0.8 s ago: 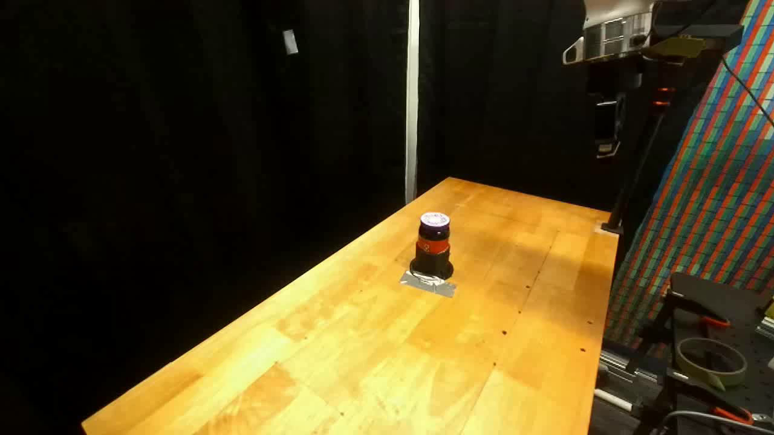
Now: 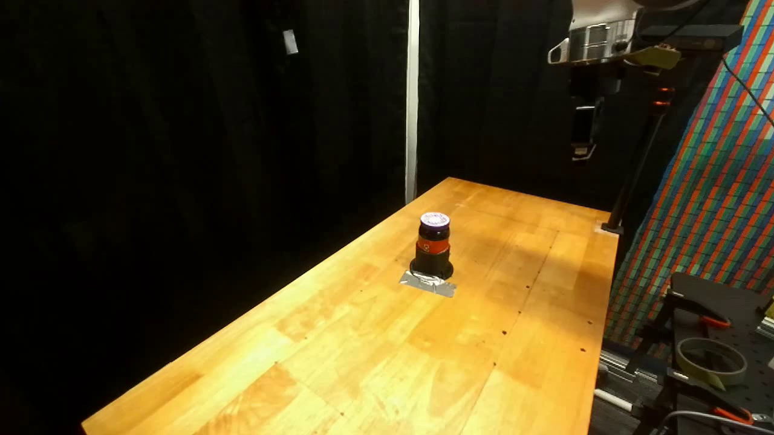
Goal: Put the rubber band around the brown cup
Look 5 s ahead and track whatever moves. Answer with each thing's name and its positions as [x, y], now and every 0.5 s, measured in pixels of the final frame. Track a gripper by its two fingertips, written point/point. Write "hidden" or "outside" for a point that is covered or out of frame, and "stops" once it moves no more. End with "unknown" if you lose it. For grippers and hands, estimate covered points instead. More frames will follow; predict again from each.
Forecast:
rubber band: [584, 153] [516, 179] [463, 198] [438, 207] [424, 216] [427, 225] [434, 224] [441, 226] [441, 230] [439, 230] [435, 227]
gripper: [589, 153]/[583, 166] [509, 174]/[500, 189] [467, 194]/[457, 209] [444, 200]/[431, 215] [432, 210]/[419, 225] [434, 222]/[421, 236] [438, 219]/[424, 231] [463, 227]/[452, 239] [469, 233]/[458, 245] [464, 237]/[458, 244] [459, 230]/[458, 231]

